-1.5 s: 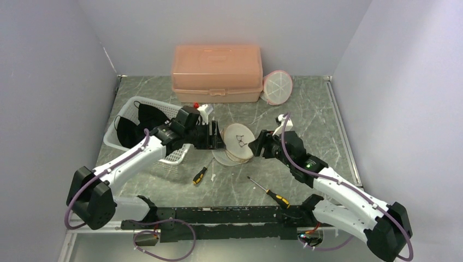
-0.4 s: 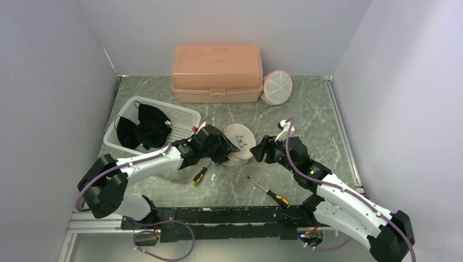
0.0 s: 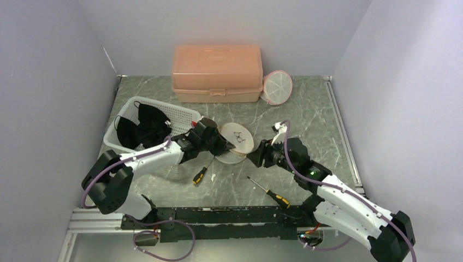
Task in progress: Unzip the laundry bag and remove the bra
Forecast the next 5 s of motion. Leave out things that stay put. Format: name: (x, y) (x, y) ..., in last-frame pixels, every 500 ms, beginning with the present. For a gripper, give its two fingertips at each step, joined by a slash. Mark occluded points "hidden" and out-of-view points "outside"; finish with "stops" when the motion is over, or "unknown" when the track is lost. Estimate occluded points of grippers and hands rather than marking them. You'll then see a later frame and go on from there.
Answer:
white mesh laundry bag: (234, 143) (232, 138) (230, 134) (228, 130) (225, 133) (225, 133) (225, 133) (225, 133) (225, 133) (226, 134) (229, 137)
robot's left gripper: (234, 147)/(234, 147) (237, 129)/(237, 129) (233, 130)/(233, 130) (231, 129)/(231, 129) (229, 133)/(229, 133) (229, 132)/(229, 132) (231, 131)/(231, 131) (230, 132)/(230, 132) (231, 132)/(231, 132) (231, 133)/(231, 133) (234, 135)/(234, 135)
robot's right gripper: (247, 155)/(256, 153) (246, 152)/(256, 150) (248, 146)/(258, 146) (241, 148)/(249, 146) (238, 143)/(244, 142) (236, 145)/(241, 144) (236, 143)/(240, 142) (239, 142)/(240, 142) (238, 144)/(240, 144) (238, 146)/(239, 145) (250, 147)/(250, 147)

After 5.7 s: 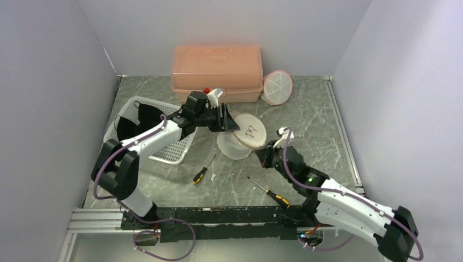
robot's left gripper: (232, 129)/(239, 128) (219, 138)/(232, 131) (230, 148)/(246, 141) (233, 146)/(250, 139) (242, 148)/(244, 147) (243, 147)/(243, 147) (241, 145)/(241, 145) (230, 147)/(244, 141) (221, 123)/(236, 120) (225, 131)/(231, 130) (227, 134)/(227, 134)
robot's right gripper: (257, 150)/(258, 150) (253, 154)/(254, 154) (251, 153)/(252, 153) (251, 155)/(252, 155) (250, 155)/(250, 155) (252, 155)/(253, 155) (251, 155)/(251, 155) (247, 154)/(262, 151) (247, 139)/(262, 138) (238, 132)/(252, 131) (241, 133)/(242, 133)

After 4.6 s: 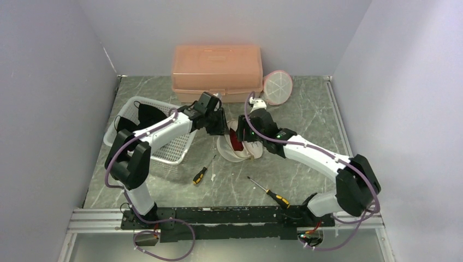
white mesh laundry bag: (239, 142) (237, 137) (230, 143) (232, 148) (234, 151) (240, 158) (239, 157) (239, 157) (239, 156) (239, 140) (240, 140)
red bra: (236, 140) (236, 139) (229, 145) (227, 151) (226, 151) (226, 151) (226, 150) (226, 151) (226, 150) (233, 137) (237, 138)
robot's left gripper: (224, 134)/(229, 133) (226, 133)/(226, 133) (220, 132)/(220, 132) (218, 147)/(218, 147) (216, 148)/(216, 148) (211, 152)/(215, 151) (201, 129)/(219, 128) (207, 138)/(220, 141) (213, 143)/(214, 143) stops
robot's right gripper: (236, 133)/(248, 132) (242, 129)/(242, 129) (249, 128)/(250, 127) (247, 147)/(260, 143) (250, 134)/(269, 134) (263, 153)/(279, 160) (259, 151)/(274, 157) (243, 155)/(256, 158) (238, 160)/(244, 160) (245, 152)/(245, 152) (252, 138)/(252, 138)

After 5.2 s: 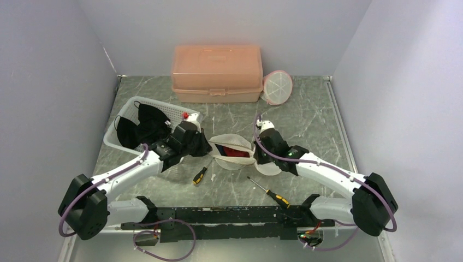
white mesh laundry bag: (241, 154) (242, 153) (243, 154) (243, 154) (244, 155) (245, 154) (246, 156) (248, 158) (251, 160) stops
navy blue bra: (228, 151) (228, 150) hidden hidden hidden hidden hidden hidden hidden hidden (241, 153)
robot's left gripper: (211, 148)/(211, 148) (203, 140)/(215, 141) (221, 146)/(232, 146) (220, 149)/(235, 147) (224, 154)/(239, 153) (225, 153)/(234, 152) (231, 150)/(231, 150) (233, 152)/(233, 152) (234, 154)/(234, 154) (232, 148)/(232, 148) (231, 143)/(232, 143)
robot's right gripper: (255, 155)/(256, 155) (252, 154)/(253, 153) (247, 155)/(258, 153) (248, 158)/(258, 155) (251, 151)/(263, 149) (250, 149)/(262, 149) (249, 147)/(264, 147) (243, 147)/(256, 145) (250, 142)/(250, 142) (254, 141)/(255, 141) (254, 138)/(268, 139)

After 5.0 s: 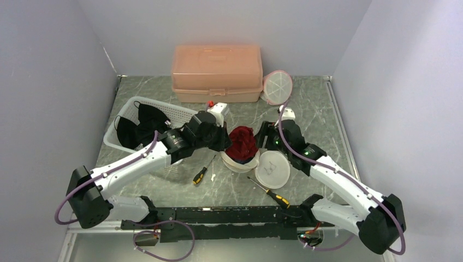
red bra: (242, 143) (226, 132) (197, 116) (170, 115) (165, 122) (172, 131) (174, 139) stops
robot's left gripper: (231, 143)/(232, 143) (226, 136)/(226, 136) (180, 118)/(180, 118) (156, 114)/(156, 114) (162, 131)/(162, 130) (167, 139)/(167, 139) (161, 146)/(169, 135) (175, 128)/(189, 120) (208, 138)/(223, 139) (212, 142)/(227, 144) (216, 138)/(228, 141)
robot's right gripper: (254, 138)/(269, 139) (264, 134)/(280, 134) (267, 141)/(283, 142) (257, 147)/(271, 145) (257, 150)/(270, 147) (256, 152)/(269, 149) (257, 152)/(270, 150) (256, 150)/(270, 148) (249, 155)/(263, 154) stops

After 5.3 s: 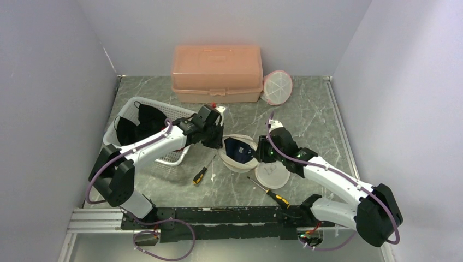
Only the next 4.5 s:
white mesh laundry bag: (253, 161) (242, 136) (252, 160) (250, 161) (249, 160) (247, 158) (244, 157) (242, 158) (244, 163) (245, 161)
navy blue bra: (239, 151) (239, 135) (234, 154) (234, 154) (233, 154) (231, 153) (230, 152) (229, 153) (233, 155) (240, 149)
robot's left gripper: (221, 146)/(222, 146) (225, 134)/(225, 134) (217, 153)/(217, 153) (218, 151)/(218, 151) (214, 154)/(214, 154) (213, 154)/(213, 154) (212, 155)/(212, 155) (211, 155)/(211, 155) (215, 152)/(215, 152) (216, 149)/(216, 149)
robot's right gripper: (255, 155)/(259, 154) (256, 131)/(257, 131) (255, 155)/(261, 154) (231, 155)/(241, 151) (220, 150)/(232, 147) (214, 149)/(227, 146) (220, 146)/(224, 145) (224, 146)/(224, 146) (229, 150)/(230, 149) (241, 136)/(242, 136)

